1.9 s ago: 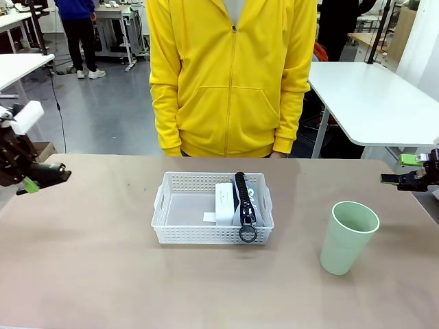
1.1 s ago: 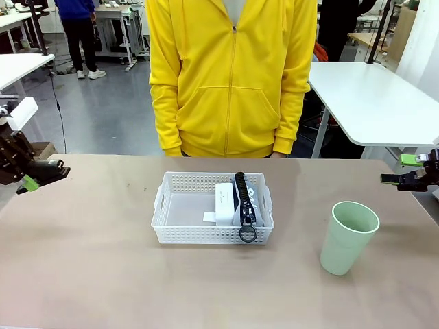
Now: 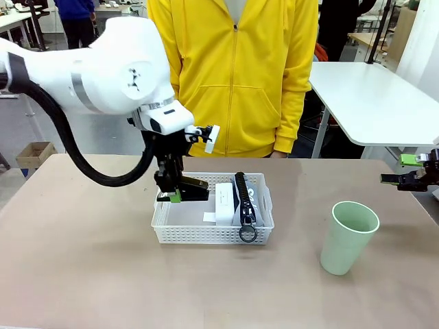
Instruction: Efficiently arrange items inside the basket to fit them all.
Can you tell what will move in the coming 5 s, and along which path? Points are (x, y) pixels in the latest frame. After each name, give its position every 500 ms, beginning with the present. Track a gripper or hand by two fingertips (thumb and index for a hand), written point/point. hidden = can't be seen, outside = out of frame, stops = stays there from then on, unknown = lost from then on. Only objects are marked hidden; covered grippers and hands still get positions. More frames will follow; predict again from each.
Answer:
black stapler: (185, 190) (187, 198) (189, 206) (191, 212) (192, 216) (192, 216) (192, 215) (192, 215) (193, 211) (211, 206) (211, 206)
hand on the left: outside outside outside outside outside outside (188, 155)/(185, 166) (180, 169)/(177, 184) (193, 199)/(189, 213) (199, 186)/(199, 202) (187, 163)/(185, 171)
hand on the right: (270, 164)/(273, 174) (270, 164)/(273, 174) (270, 164)/(273, 174) (270, 164)/(273, 174) (270, 164)/(273, 174) (265, 160)/(268, 170) (260, 156)/(264, 166) (215, 150)/(209, 169) (185, 183)/(185, 209) (184, 177)/(196, 204) (223, 157)/(230, 172)
robot's left gripper: (178, 199)/(181, 190) (183, 211)/(185, 202) (181, 220)/(183, 211) (187, 220)/(190, 210) (185, 223)/(191, 207) (183, 221)/(192, 198) (121, 179)/(130, 157) (24, 193)/(23, 184) (26, 206)/(28, 205) (22, 200)/(23, 198) (22, 200)/(23, 199)

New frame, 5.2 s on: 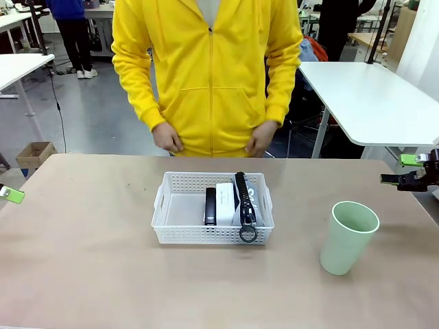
light green plastic cup: (348, 237) (348, 237) (348, 237) (348, 237) (348, 237) (348, 237) (348, 237) (348, 237) (347, 237) (346, 233) (348, 227)
hand on the left: (182, 149)/(176, 152) (163, 164)/(160, 173) (162, 164)/(158, 173) (169, 165)/(166, 174) (177, 166)/(173, 175) (183, 167)/(179, 175) outside outside outside outside outside
hand on the right: (246, 151)/(252, 156) (249, 160)/(252, 169) (253, 160)/(256, 169) (258, 161)/(261, 171) (263, 162)/(267, 172) (268, 163)/(272, 173) (271, 165)/(275, 175) stops
robot's right gripper: (382, 178)/(400, 159) (381, 184)/(395, 170) (386, 190)/(390, 204) (382, 195)/(382, 210) (371, 195)/(374, 216) (359, 224)/(374, 252) (340, 239)/(363, 270) (331, 241)/(353, 272) (325, 233)/(346, 263) (333, 217)/(353, 245) (333, 222)/(341, 233)

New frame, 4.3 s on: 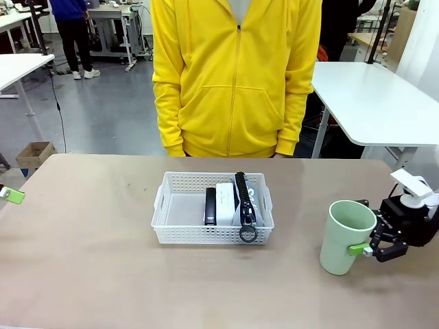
light green plastic cup: (346, 236) (347, 230) (349, 224) (354, 205) (367, 149) (360, 147) (333, 152) (275, 161) (217, 170) (195, 172) (191, 173)
robot's right gripper: (330, 221)/(351, 250) (331, 223)/(340, 236) (332, 218)/(343, 234) (345, 187)/(353, 200) (355, 135)/(355, 133) (355, 136)/(355, 133) (325, 136)/(324, 136) (259, 131)/(243, 122) (219, 168)/(193, 155) (201, 171)/(178, 151) (200, 175)/(177, 155)

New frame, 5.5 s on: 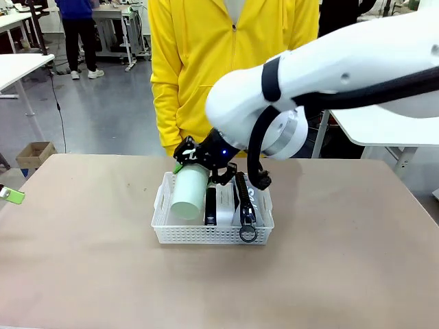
light green plastic cup: (189, 189) (183, 198) (180, 202) (181, 204) (180, 204) (179, 204) (180, 202) (181, 202) stops
robot's right gripper: (202, 186)/(176, 170) (198, 196)/(170, 184) (191, 201)/(164, 191) (195, 205)/(167, 196) (196, 203)/(167, 194) (196, 203)/(167, 193) (207, 179)/(179, 164) (265, 160)/(248, 128) (348, 175)/(351, 138) (366, 194)/(374, 163) (369, 189)/(376, 156)

